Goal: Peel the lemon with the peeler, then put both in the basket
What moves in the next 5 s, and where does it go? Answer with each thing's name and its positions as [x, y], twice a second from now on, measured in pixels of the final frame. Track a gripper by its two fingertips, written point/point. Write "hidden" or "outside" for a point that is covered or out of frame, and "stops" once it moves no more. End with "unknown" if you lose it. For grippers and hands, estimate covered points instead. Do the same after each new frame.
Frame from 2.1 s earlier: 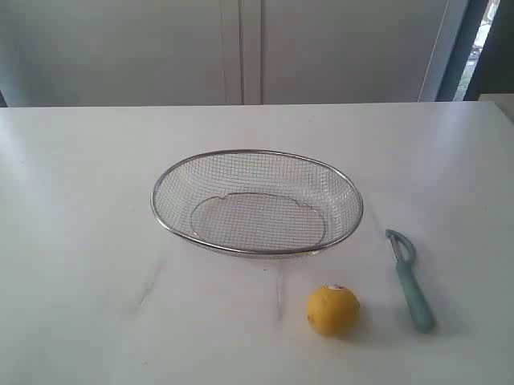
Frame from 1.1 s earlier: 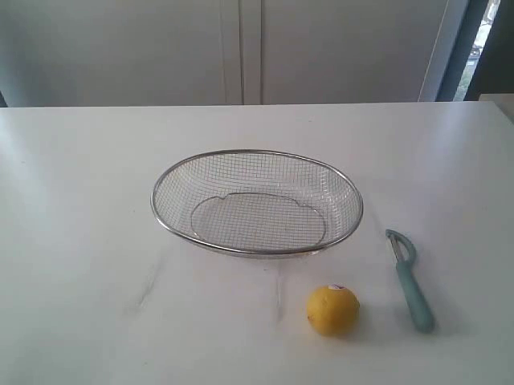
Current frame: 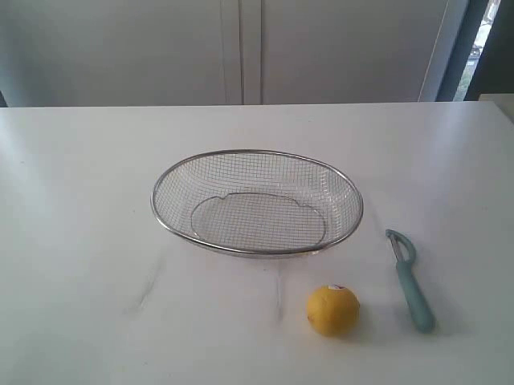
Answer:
robot's right gripper: outside outside outside outside outside outside outside outside outside [481, 231]/[481, 231] [447, 234]/[447, 234]

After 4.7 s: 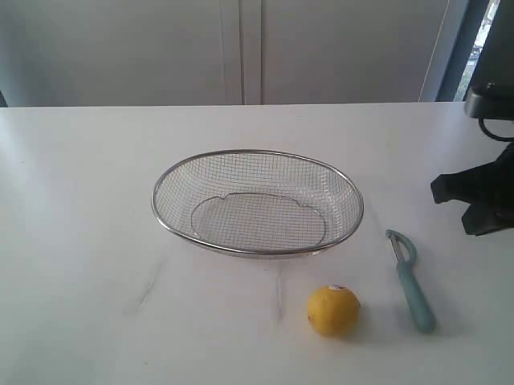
teal peeler: [410, 282] [410, 282] [410, 282] [410, 282] [410, 282] [410, 282] [411, 282] [413, 278] [417, 258] [427, 224] [437, 194]
robot's right gripper: [468, 229]/[469, 229] [432, 250]/[432, 250] [422, 274]/[422, 274] [413, 279]/[413, 279] [405, 276]/[430, 276] [399, 284]/[431, 284] [395, 296]/[426, 297] [400, 297]/[420, 298] [401, 273]/[422, 275] [411, 242]/[432, 244] [421, 209]/[444, 210]

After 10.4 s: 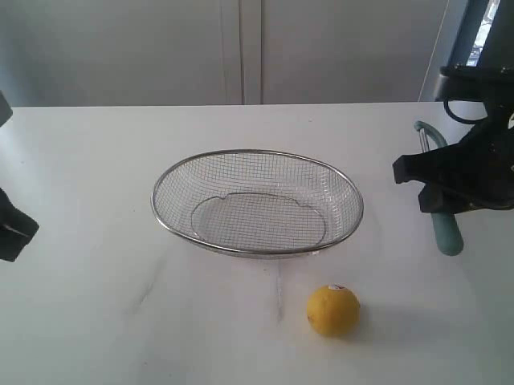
yellow lemon: [333, 310] [333, 310] [333, 310] [333, 310] [333, 310] [333, 310] [333, 310] [333, 310] [333, 310] [333, 310] [340, 300]
robot's left gripper: [23, 232]/[26, 233] [104, 222]/[107, 224] [208, 236]/[210, 239] [302, 267]/[304, 270] [336, 290]/[339, 295] [322, 279]/[351, 344] [327, 276]/[359, 341] [327, 285]/[362, 345] [326, 290]/[359, 348] [329, 295]/[355, 341] [335, 286]/[362, 333]

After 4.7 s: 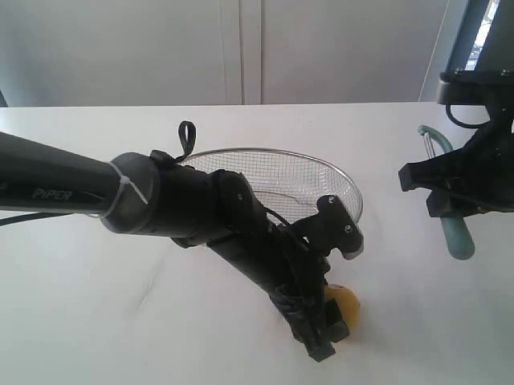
yellow lemon: [333, 310] [345, 293] [358, 265] [320, 229] [274, 192] [226, 148] [200, 131] [199, 134] [199, 133] [206, 131] [213, 128]
teal peeler: [447, 192] [447, 192] [447, 192] [447, 192] [447, 192] [446, 188] [442, 179] [421, 175] [370, 182] [336, 187] [305, 191]
robot's left gripper: [329, 296]/[355, 341] [339, 278]/[366, 326] [349, 251]/[378, 301] [312, 219]/[339, 260] [265, 187]/[290, 215] [224, 149]/[240, 164] [198, 136]/[211, 146] [198, 136]/[211, 147] [197, 136]/[211, 146] [203, 129]/[214, 142] [214, 132]/[222, 143]
robot's right gripper: [430, 211]/[453, 211] [430, 211]/[453, 211] [430, 211]/[453, 211] [430, 211]/[453, 211] [430, 211]/[453, 211] [429, 208]/[452, 208] [426, 197]/[448, 197] [402, 195]/[423, 194] [358, 198]/[376, 198] [318, 202]/[334, 204] [288, 208]/[302, 212]

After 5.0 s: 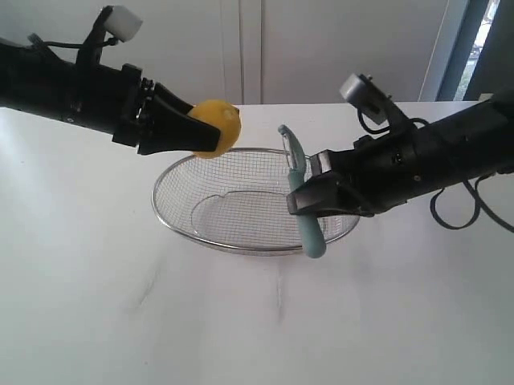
teal peeler: [303, 192] [276, 199] [266, 194] [259, 186] [265, 173] [267, 165] [257, 175] [257, 168] [257, 165] [246, 188] [240, 195]
robot's right gripper: [286, 209]/[299, 212] [243, 224]/[257, 227] [241, 216]/[255, 220] [239, 200]/[253, 205] [248, 172]/[262, 177] [245, 190]/[257, 197] [236, 197]/[247, 205] [238, 187]/[249, 195] [245, 162]/[255, 170] [248, 184]/[259, 192] [217, 213]/[229, 221]

